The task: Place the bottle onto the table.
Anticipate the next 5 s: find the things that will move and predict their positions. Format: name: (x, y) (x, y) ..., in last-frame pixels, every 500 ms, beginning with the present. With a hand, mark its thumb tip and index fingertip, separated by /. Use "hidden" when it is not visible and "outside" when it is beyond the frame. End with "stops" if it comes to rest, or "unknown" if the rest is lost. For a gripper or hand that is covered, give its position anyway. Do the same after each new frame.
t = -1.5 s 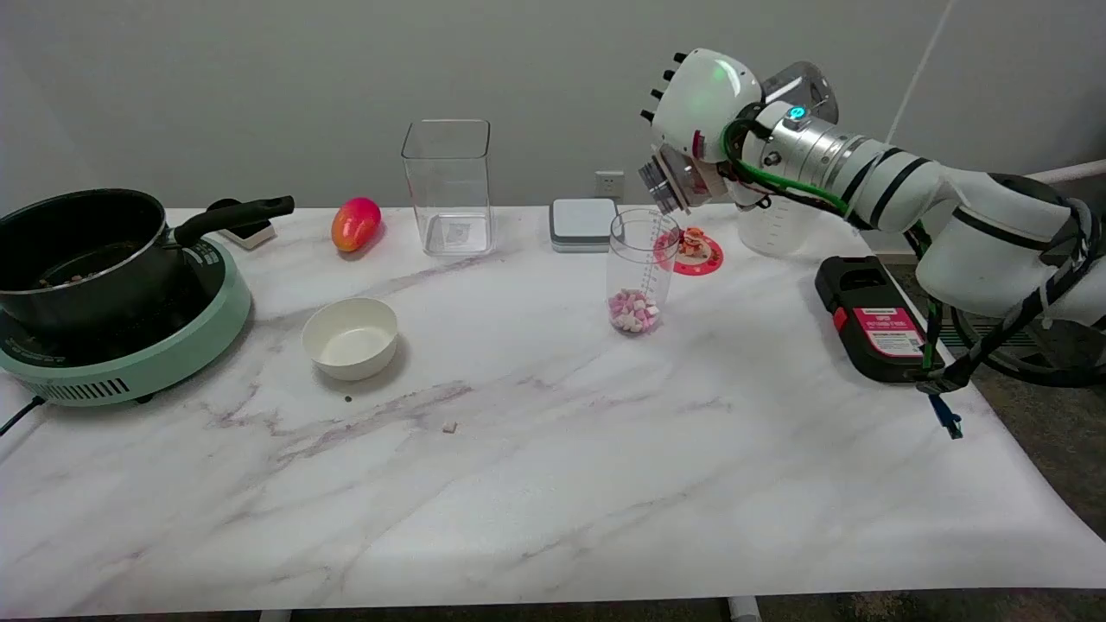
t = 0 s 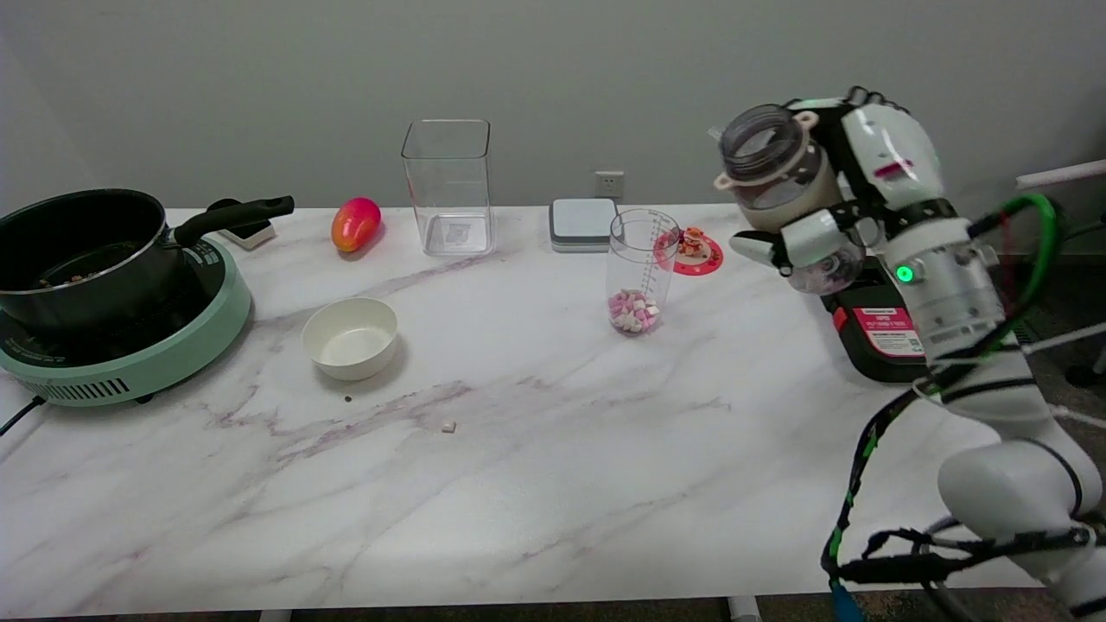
clear bottle with beige sleeve: (791, 199) (809, 258) (764, 301) (753, 302) (765, 303) (778, 304) (791, 305) (805, 308) (807, 305) (804, 295) (800, 292)
white five-fingered robot hand: (733, 244)/(790, 112) (744, 294)/(832, 188) (709, 329)/(790, 248) (701, 330)/(779, 253) (713, 327)/(793, 255) (726, 325)/(808, 257) (740, 323)/(824, 260) (753, 323)/(845, 266) (755, 320)/(850, 263) (752, 311)/(845, 251) (748, 309)/(840, 245)

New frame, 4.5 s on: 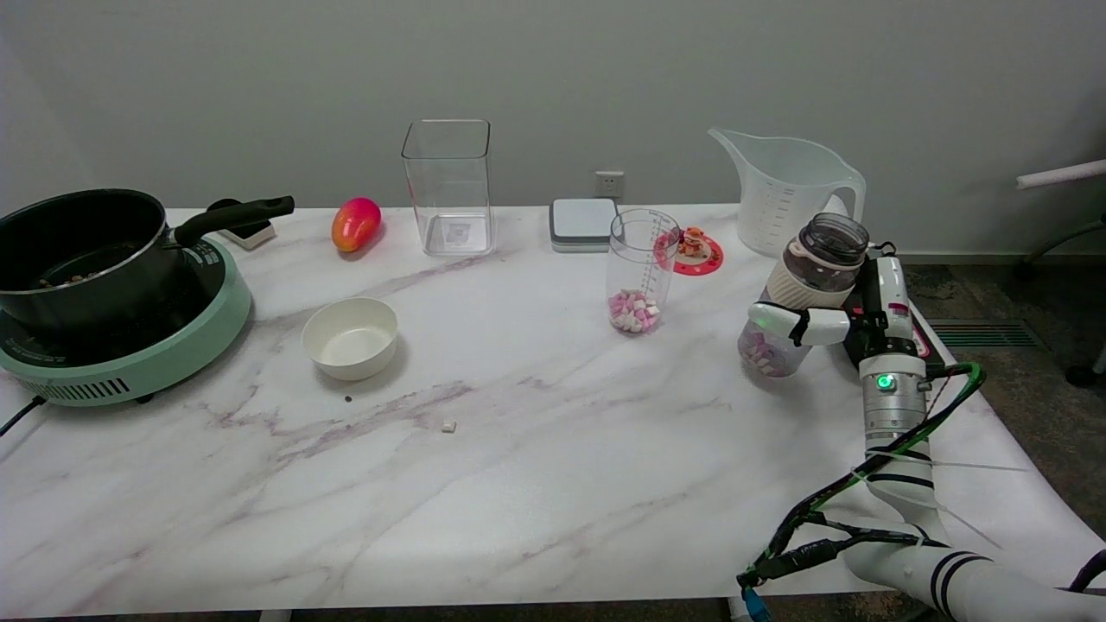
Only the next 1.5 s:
white five-fingered robot hand: (752, 311)/(845, 251) (748, 309)/(840, 245) (747, 323)/(835, 254) (757, 356)/(817, 232)

